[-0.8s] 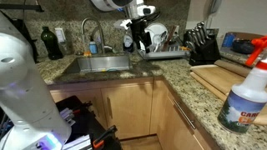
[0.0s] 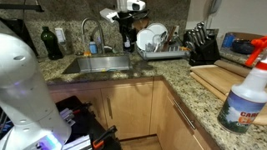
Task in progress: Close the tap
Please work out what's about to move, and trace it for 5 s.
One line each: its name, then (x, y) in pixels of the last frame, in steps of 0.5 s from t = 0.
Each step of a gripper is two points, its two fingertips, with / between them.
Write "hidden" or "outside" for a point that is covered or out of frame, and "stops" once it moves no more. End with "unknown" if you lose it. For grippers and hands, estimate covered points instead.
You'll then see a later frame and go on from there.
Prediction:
gripper: (133, 47)/(126, 42) (128, 47)/(120, 41) (100, 45)/(91, 42) (107, 46)/(98, 42) (112, 47)/(104, 43) (110, 52)/(103, 47) (111, 52)/(104, 48) (114, 51)/(108, 46) (115, 51)/(109, 45) (119, 50)/(114, 44) (121, 49)/(116, 43)

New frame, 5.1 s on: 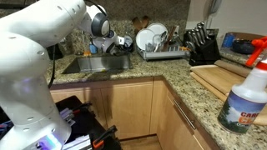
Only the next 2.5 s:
gripper: (121, 49)/(115, 43) (119, 43)/(113, 37) (121, 43)/(115, 38) (129, 42)/(124, 37) (126, 50)/(121, 45) (117, 48)/(112, 43)

